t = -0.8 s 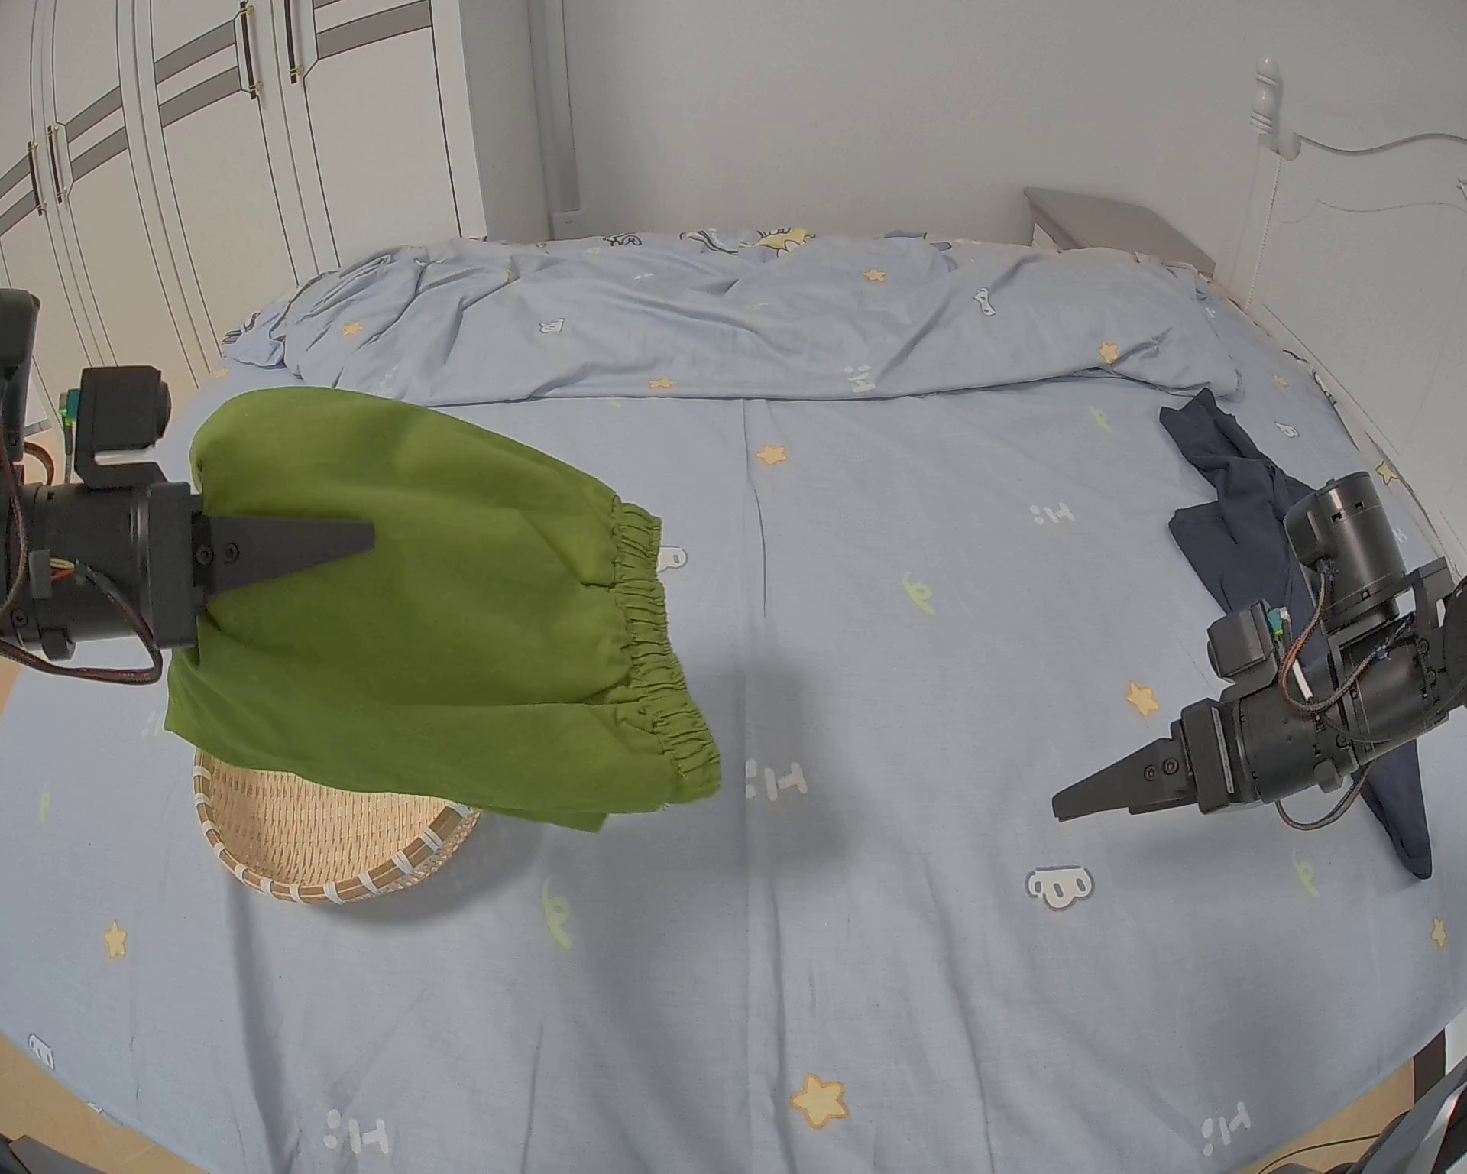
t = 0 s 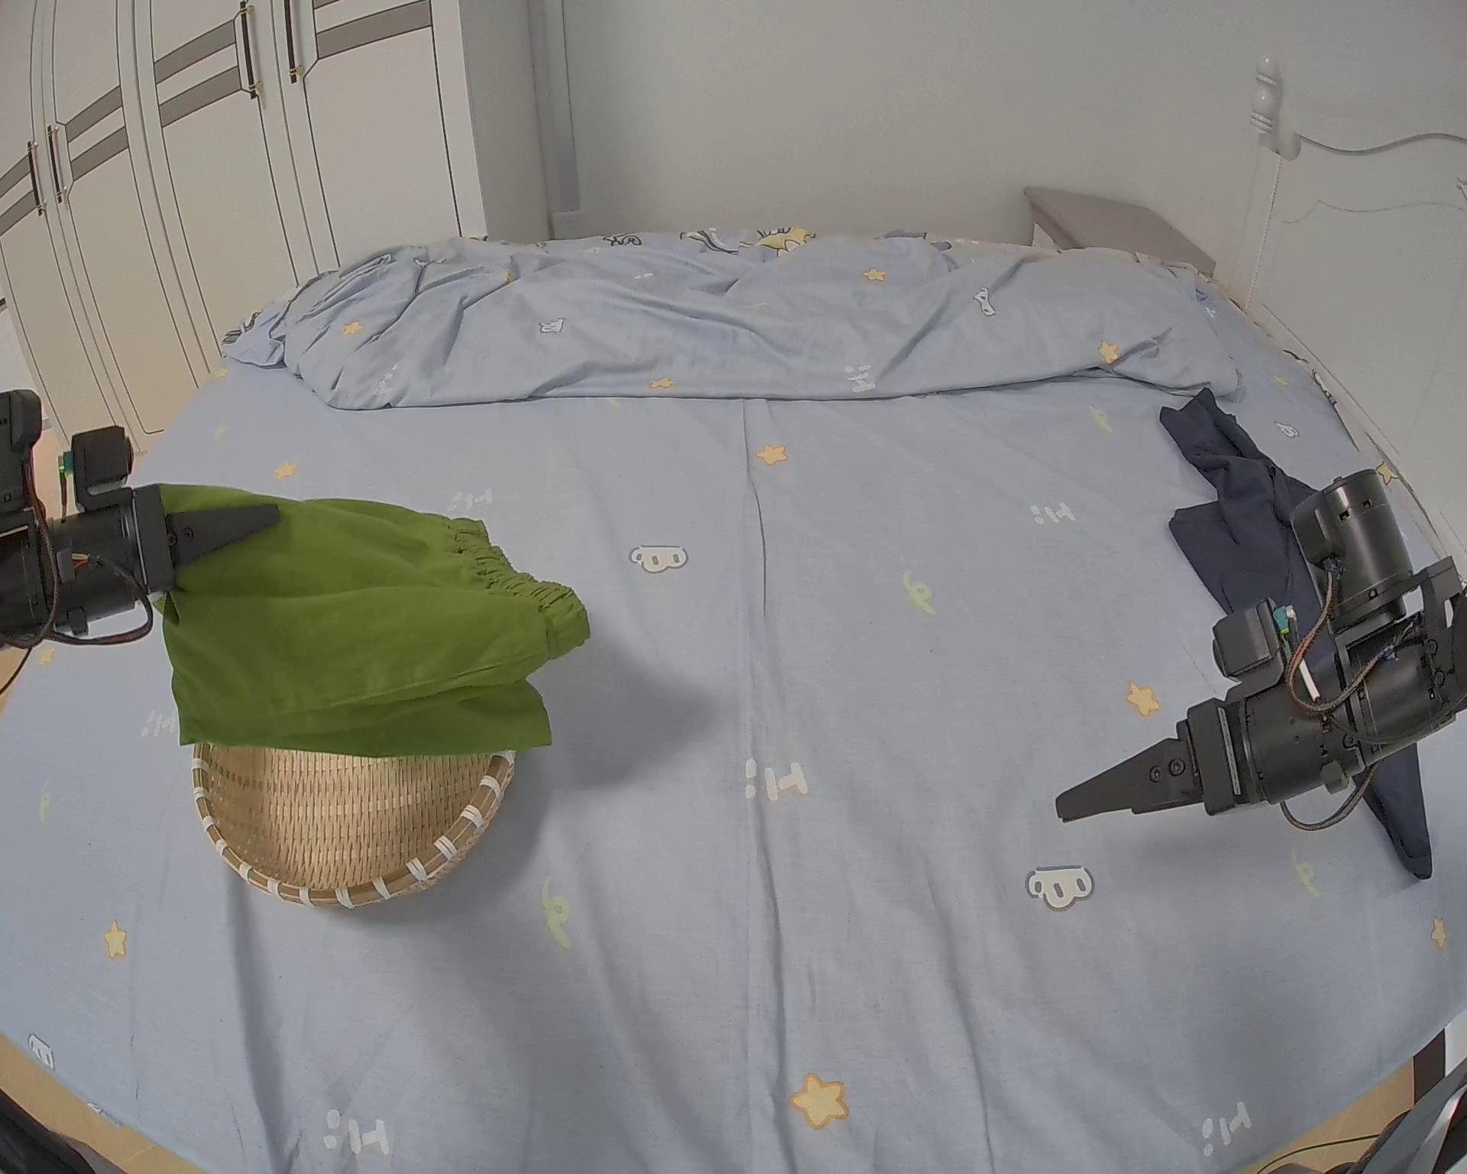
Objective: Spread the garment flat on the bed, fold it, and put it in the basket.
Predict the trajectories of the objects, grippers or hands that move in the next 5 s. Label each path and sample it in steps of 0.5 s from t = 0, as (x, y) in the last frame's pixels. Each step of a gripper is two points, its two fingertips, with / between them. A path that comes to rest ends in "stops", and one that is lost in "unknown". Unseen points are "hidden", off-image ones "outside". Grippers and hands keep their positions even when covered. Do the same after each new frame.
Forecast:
green pants: (358, 626) (358, 668) (359, 710) (358, 728) stops
robot's left gripper: (270, 514)/(273, 512) (285, 680)/(289, 676) (273, 672)/(278, 666) (297, 723)/(303, 718) (295, 742)/(302, 738) (230, 709)/(312, 669) (135, 649)/(221, 602) (19, 782)/(88, 771) (76, 1008)/(168, 1075) (65, 989)/(169, 1044) (73, 993)/(178, 1047)
robot's right gripper: (1063, 807)/(1135, 804) (1056, 824)/(1128, 814) (1051, 833)/(1123, 820) (1047, 838)/(1120, 824) (1045, 844)/(1117, 828) (1045, 844)/(1117, 829) (1103, 813)/(1180, 780) (1309, 855)/(1361, 775) (1379, 1017)/(1435, 910) (1361, 995)/(1450, 941) (1383, 964)/(1464, 932)

